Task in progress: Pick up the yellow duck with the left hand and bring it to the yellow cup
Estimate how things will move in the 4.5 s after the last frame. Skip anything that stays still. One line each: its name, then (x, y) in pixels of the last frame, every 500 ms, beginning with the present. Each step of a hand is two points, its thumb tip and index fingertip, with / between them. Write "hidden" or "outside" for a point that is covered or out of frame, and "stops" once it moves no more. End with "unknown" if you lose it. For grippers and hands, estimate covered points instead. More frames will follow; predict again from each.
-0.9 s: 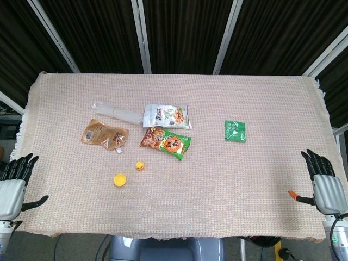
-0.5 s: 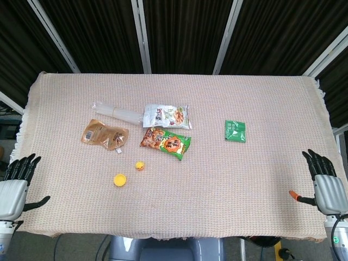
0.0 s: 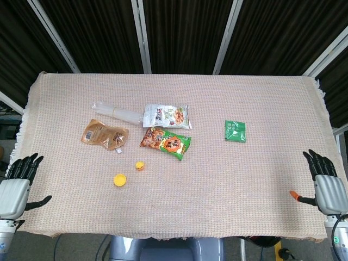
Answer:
small yellow duck: (140, 166) (140, 166) (140, 166) (140, 166) (140, 166) (140, 164) (132, 166) (115, 178) (115, 179) (120, 179)
left robot hand: (52, 196)/(43, 157) (77, 183)/(79, 152) (120, 172)/(123, 152) (136, 171)/(139, 155) (137, 171)/(140, 157) (139, 170)/(140, 159) (132, 172)/(134, 161) (114, 183)/(117, 172) (114, 184)/(117, 172) (116, 184)/(121, 170)

